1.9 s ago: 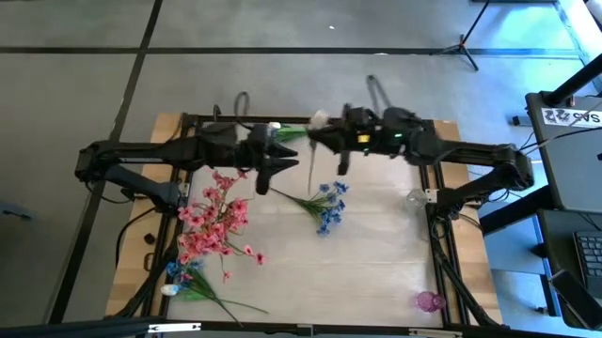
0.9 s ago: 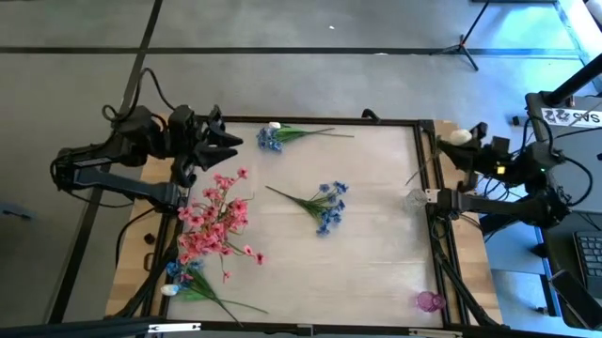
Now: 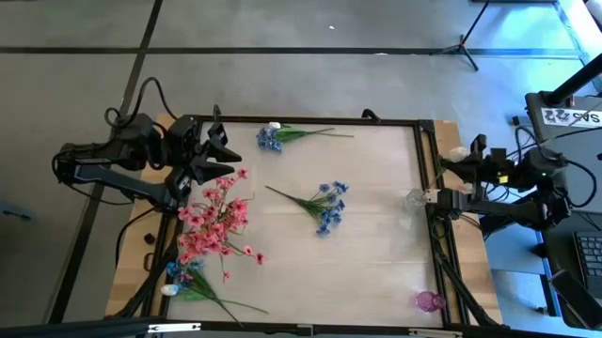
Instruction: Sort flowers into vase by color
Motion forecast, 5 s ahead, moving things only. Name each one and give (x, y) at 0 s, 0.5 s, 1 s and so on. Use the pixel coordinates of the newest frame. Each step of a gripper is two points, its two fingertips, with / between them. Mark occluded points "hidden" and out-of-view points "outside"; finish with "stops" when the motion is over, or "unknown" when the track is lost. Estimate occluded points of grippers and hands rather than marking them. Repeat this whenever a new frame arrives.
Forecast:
white tulip: (440, 171) (436, 177) (431, 175) (427, 172) (423, 169) stops
white tulip: (305, 131) (305, 131) (305, 131) (305, 131) (305, 131) (305, 131) (305, 131) (305, 131) (306, 130) (309, 130) (322, 131)
robot's left gripper: (241, 160)/(234, 170) (243, 149)/(238, 159) (262, 153)/(259, 161) (262, 136)/(261, 143) (250, 123)/(252, 129) (240, 130)/(242, 137) (238, 126)/(241, 132) (232, 114)/(236, 120) stops
robot's right gripper: (441, 163)/(441, 163) (437, 177)/(438, 168) (445, 186)/(448, 167) (453, 148)/(457, 131) (378, 108)/(390, 96) (370, 86)/(382, 80) (364, 104)/(372, 95) (349, 129)/(353, 120) (346, 136)/(348, 133) (352, 141)/(352, 140) (368, 137)/(368, 137)

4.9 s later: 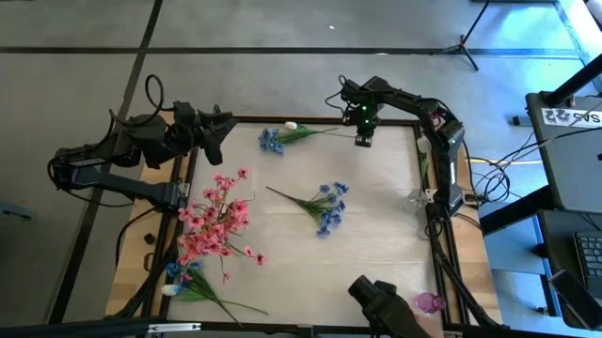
white tulip: (320, 131) (338, 131) (340, 158) (342, 186) (342, 197) (342, 197) (342, 198) (342, 199) (363, 235) (372, 250) (370, 251)
blue flower bunch: (288, 138) (297, 139) (296, 148) (296, 158) stops
blue flower bunch: (319, 207) (319, 207) (319, 207) (319, 207) (319, 207) (319, 207) (319, 207) (319, 208) (336, 227) (343, 235) (342, 235)
robot's left gripper: (232, 114)/(237, 120) (233, 115)/(238, 122) (234, 116)/(238, 123) (239, 124)/(241, 132) (247, 152)/(247, 161) (243, 155)/(242, 163) (243, 157)/(242, 165) (243, 158)/(242, 166) (243, 158)/(242, 166) (241, 157)/(240, 166) (238, 157)/(236, 165)
robot's right gripper: (366, 138)/(366, 138) (379, 137)/(379, 137) (374, 170)/(374, 170) (403, 219)/(403, 219) (421, 252)/(423, 244) (386, 259)/(393, 247) (362, 226)/(369, 218) (368, 232)/(368, 232) (407, 278)/(407, 277) (375, 264)/(381, 255) (358, 243)/(362, 238)

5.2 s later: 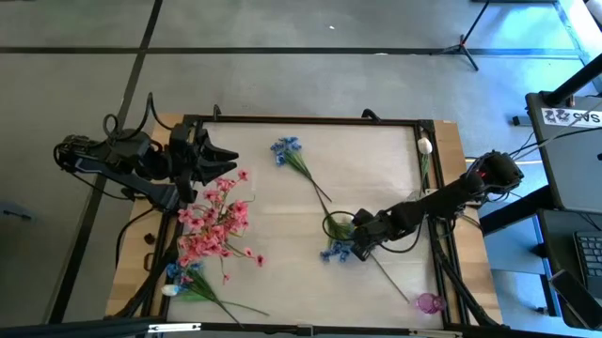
white tulip: (370, 252) (371, 252) (376, 209) (366, 183) (350, 166) (315, 176) (305, 179) (305, 178) (305, 175) (316, 168) (380, 156)
robot's left gripper: (238, 156)/(236, 165) (238, 156)/(236, 165) (238, 156)/(236, 165) (256, 167)/(252, 177) (303, 174)/(302, 187) (311, 176)/(312, 189) (311, 175)/(312, 184) (311, 180)/(311, 181) (310, 181)/(311, 182) (296, 172)/(296, 180) (268, 157)/(266, 167)
robot's right gripper: (358, 244)/(362, 240) (359, 241)/(359, 241) (367, 203)/(367, 203) (392, 166)/(392, 166) (351, 166)/(351, 166) (315, 178)/(315, 178) (306, 179)/(306, 179) (306, 179)/(306, 169) (300, 170)/(300, 164) (312, 157)/(312, 156) (385, 155)/(385, 155)

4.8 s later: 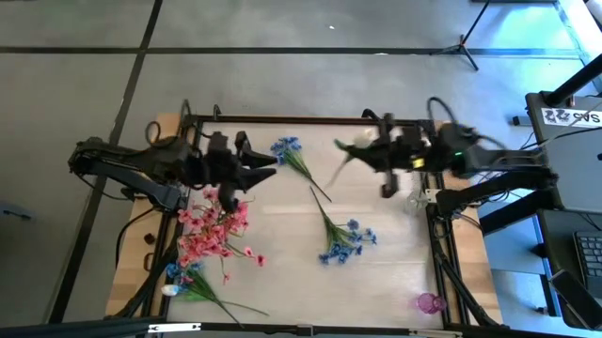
white tulip: (349, 155) (426, 157) (445, 159) (439, 164) (451, 162) (440, 168) (430, 179) (431, 184) (423, 188) (417, 189) (417, 189)
robot's left gripper: (277, 162)/(276, 171) (260, 150)/(258, 159) (251, 158)/(247, 169) (250, 160)/(247, 171) (251, 160)/(247, 171) (252, 161)/(249, 172) (253, 163)/(250, 173) (253, 145)/(250, 153) (255, 144)/(252, 151) (259, 156)/(253, 166) (227, 226)/(214, 235)
robot's right gripper: (348, 151)/(348, 150) (422, 153)/(422, 153) (443, 148)/(443, 148) (438, 157)/(438, 157) (451, 155)/(451, 155) (442, 163)/(442, 163) (435, 171)/(435, 165) (445, 173)/(446, 155) (445, 176)/(449, 158) (463, 148)/(469, 130) (465, 144)/(473, 126)

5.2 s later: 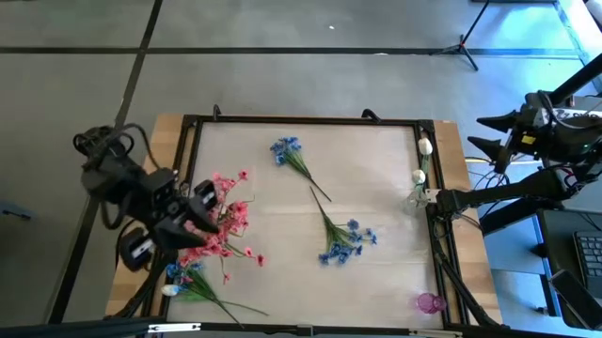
pink blossom bunch: (215, 223) (215, 223) (215, 223) (215, 223) (215, 223) (215, 223) (215, 223) (215, 224) (208, 226) (202, 229) (197, 231)
robot's left gripper: (219, 232)/(207, 243) (169, 285)/(153, 296) (142, 312)/(126, 323) (164, 301)/(157, 310) (175, 282)/(174, 291) (169, 273)/(168, 283) (178, 267)/(178, 276) (190, 258)/(191, 266) (203, 248)/(206, 255) (210, 236)/(214, 241) (215, 225)/(220, 230)
robot's right gripper: (465, 139)/(475, 121) (464, 129)/(466, 117) (454, 117)/(461, 111) (439, 120)/(450, 112) (439, 120)/(449, 112) (437, 122)/(447, 113) (429, 127)/(440, 117) (423, 130)/(434, 120) (415, 135)/(426, 124) (407, 139)/(419, 127) (402, 144)/(413, 131)

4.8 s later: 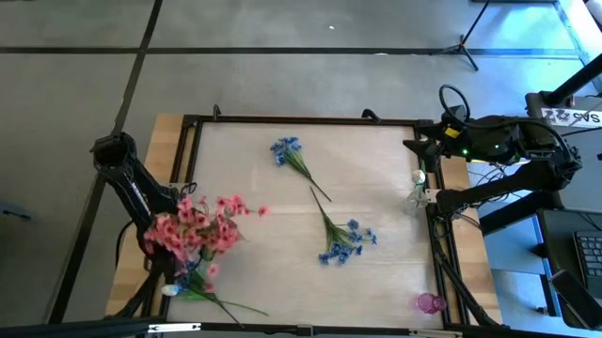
blue flower bunch: (198, 285) (198, 285) (198, 284) (198, 284) (201, 284) (203, 283) (202, 273) (205, 260) stops
robot's left gripper: (214, 227)/(219, 232) (208, 228)/(213, 233) (178, 257)/(181, 263) (179, 269)/(179, 276) (190, 272)/(188, 282) (191, 271)/(188, 284) (188, 251)/(189, 254) (187, 243)/(187, 244) (181, 266)/(179, 275) (178, 277)/(176, 287) (176, 286)/(173, 295)

